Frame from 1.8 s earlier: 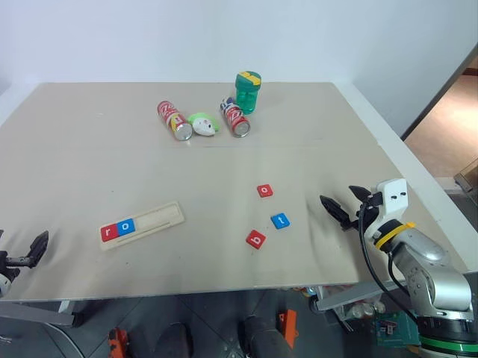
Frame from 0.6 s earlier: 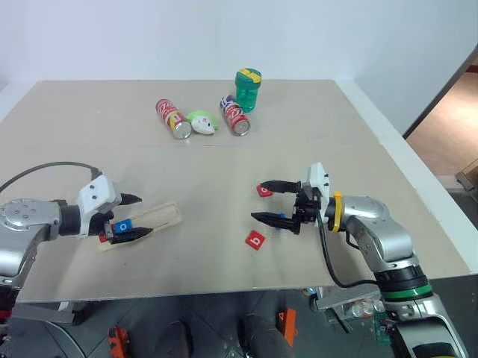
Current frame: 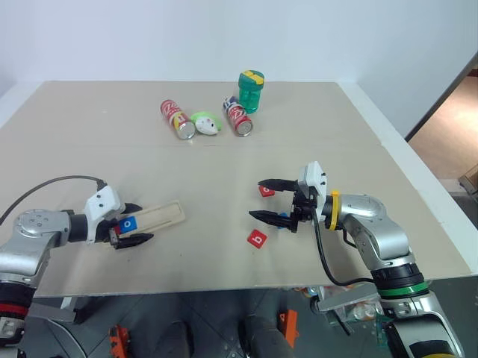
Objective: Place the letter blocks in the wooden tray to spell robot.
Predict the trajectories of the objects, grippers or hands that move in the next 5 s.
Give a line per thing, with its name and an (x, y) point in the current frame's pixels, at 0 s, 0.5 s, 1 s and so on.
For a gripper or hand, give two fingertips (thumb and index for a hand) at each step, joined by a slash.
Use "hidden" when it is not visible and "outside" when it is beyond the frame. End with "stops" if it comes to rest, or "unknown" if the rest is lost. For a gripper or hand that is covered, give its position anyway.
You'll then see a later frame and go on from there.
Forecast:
wooden tray: (144, 224) (147, 223) (171, 219) (196, 214) (216, 212) stops
red letter r block: (112, 230) (115, 229) (142, 221) (168, 214) (190, 207) stops
blue letter o block: (128, 225) (131, 224) (157, 218) (183, 213) (204, 208) stops
red letter b block: (257, 239) (255, 236) (257, 238) (259, 239) (262, 241) (261, 239) (265, 216) (280, 199) (283, 205) stops
left gripper: (143, 208)/(155, 235) (146, 209)/(154, 234) (169, 196)/(175, 225) (192, 183)/(195, 215) (210, 198)/(212, 236) (209, 217)/(220, 256) (210, 225)/(223, 264) (211, 223)/(224, 262) (214, 216)/(229, 254) (217, 207)/(236, 241) (211, 210)/(232, 242)
right gripper: (258, 183)/(249, 213) (258, 181)/(249, 211) (261, 188)/(254, 220) (264, 195)/(258, 228) (262, 217)/(256, 251) (266, 222)/(251, 245) (271, 207)/(255, 219) (285, 195)/(272, 201) (288, 200)/(276, 204) (286, 179)/(279, 204) (286, 182)/(284, 211)

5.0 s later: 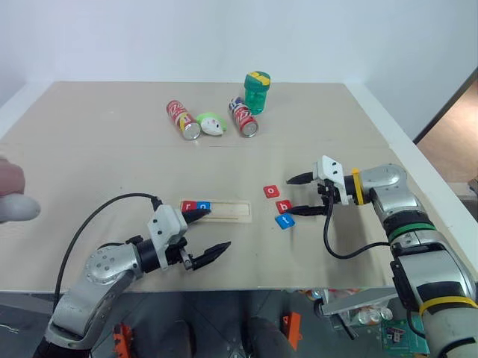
red letter b block: (284, 207) (284, 207) (284, 207) (284, 207) (282, 207) (280, 206) (279, 206) (275, 211) (271, 202) (227, 202) (215, 207)
blue letter t block: (285, 221) (282, 223) (280, 225) (277, 229) (274, 231) (271, 230) (270, 231) (270, 232) (269, 231) (272, 233) (272, 234)
left gripper: (211, 210)/(232, 242) (209, 210)/(230, 241) (207, 209)/(229, 239) (206, 209)/(228, 239) (207, 211)/(229, 241) (208, 214)/(229, 244) (209, 216)/(228, 246) (207, 217)/(227, 248) (198, 212)/(220, 239) (177, 203)/(203, 222) (171, 203)/(197, 220)
right gripper: (286, 182)/(284, 211) (284, 186)/(283, 215) (282, 191)/(283, 219) (281, 196)/(282, 223) (279, 199)/(278, 225) (276, 198)/(272, 222) (274, 196)/(269, 221) (275, 204)/(272, 219) (273, 196)/(268, 209) (229, 194)/(225, 209) (216, 199)/(214, 215)
human hand: (6, 195)/(19, 189) (7, 211)/(21, 204) (7, 226)/(23, 219) (7, 245)/(23, 238) (5, 264)/(20, 257) (2, 268)/(13, 261) (2, 265)/(14, 258) (2, 265)/(13, 259) outside outside outside

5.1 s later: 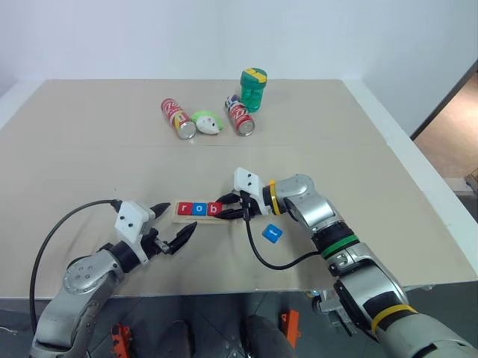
red letter o block: hidden hidden (267, 190) (267, 191) (268, 191) (268, 191) (267, 191) (267, 192) (269, 195) (276, 204) (284, 213)
left gripper: (171, 203)/(197, 221) (175, 205)/(201, 225) (179, 207)/(204, 228) (181, 209)/(206, 230) (186, 212)/(208, 236) (196, 217)/(217, 243) (196, 216)/(219, 242) (193, 207)/(219, 233) (196, 212)/(221, 239) (199, 214)/(222, 241) (202, 216)/(222, 244)
right gripper: (216, 201)/(214, 216) (216, 197)/(216, 207) (216, 193)/(218, 197) (215, 195)/(217, 197) (255, 168)/(247, 180) (272, 165)/(260, 186) (270, 174)/(251, 189) (271, 184)/(251, 191) (272, 188)/(261, 195) (285, 185)/(272, 198) (299, 183)/(282, 202)

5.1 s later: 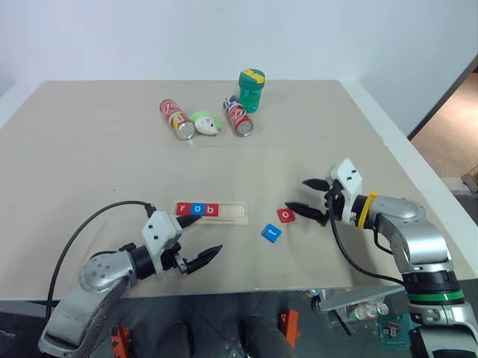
red letter o block: (285, 215) (286, 215) (287, 216) (287, 215) (273, 195) (240, 200) (231, 205) (227, 207) stops
left gripper: (202, 216)/(223, 245) (205, 218)/(225, 248) (202, 220)/(223, 249) (204, 219)/(225, 248) (200, 217)/(222, 245) (191, 210)/(216, 235) stops
right gripper: (302, 182)/(285, 203) (288, 198)/(282, 224) (284, 207)/(279, 232) (285, 207)/(280, 222) (273, 186)/(264, 201) (243, 193)/(231, 204) (235, 198)/(222, 210) (230, 201)/(218, 214) (229, 201)/(217, 214) (229, 201)/(217, 213) (231, 197)/(216, 209)
human hand: outside outside (2, 321)/(13, 310) (0, 325)/(5, 315) outside outside outside outside outside outside outside

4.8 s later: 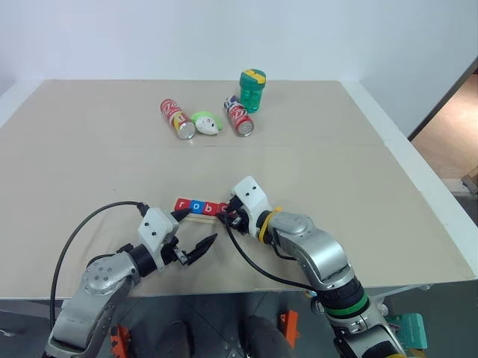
left gripper: (192, 209)/(218, 233) (192, 209)/(218, 234) (189, 209)/(214, 234) (188, 208)/(212, 233) (187, 209)/(211, 233) (187, 207)/(212, 231) (188, 207)/(213, 231) (197, 210)/(219, 238) (201, 218)/(221, 248) (190, 215)/(213, 241) (199, 219)/(217, 251)
right gripper: (227, 202)/(215, 214) (236, 190)/(216, 202) (238, 197)/(230, 203) (235, 206)/(233, 208) (233, 205)/(232, 207) (233, 206)/(231, 209) (234, 203)/(232, 206) (261, 209)/(261, 227) (269, 215)/(270, 241) (278, 205)/(261, 224) (278, 218)/(257, 232)

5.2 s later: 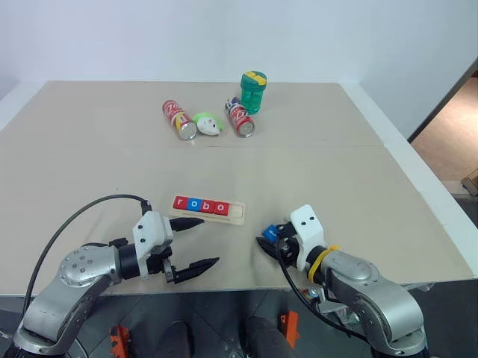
blue letter t block: (272, 233) (267, 213) (270, 209) (266, 210) (268, 210) (264, 216) (258, 215) (239, 201) (239, 208) (236, 210) (235, 210)
left gripper: (205, 221)/(220, 257) (202, 223)/(218, 258) (204, 227)/(219, 263) (211, 227)/(226, 264) (211, 223)/(227, 259) (210, 224)/(226, 260) (205, 219)/(222, 252) (186, 202)/(212, 226) (187, 204)/(214, 227) (188, 207)/(214, 230) (189, 207)/(215, 230)
right gripper: (276, 226)/(255, 238) (273, 208)/(258, 214) (267, 198)/(255, 208) (276, 182)/(266, 207) (262, 197)/(263, 225) (263, 209)/(261, 235) (260, 208)/(257, 222) (241, 195)/(237, 209) (241, 201)/(237, 216) (238, 202)/(234, 217) (235, 202)/(232, 218)

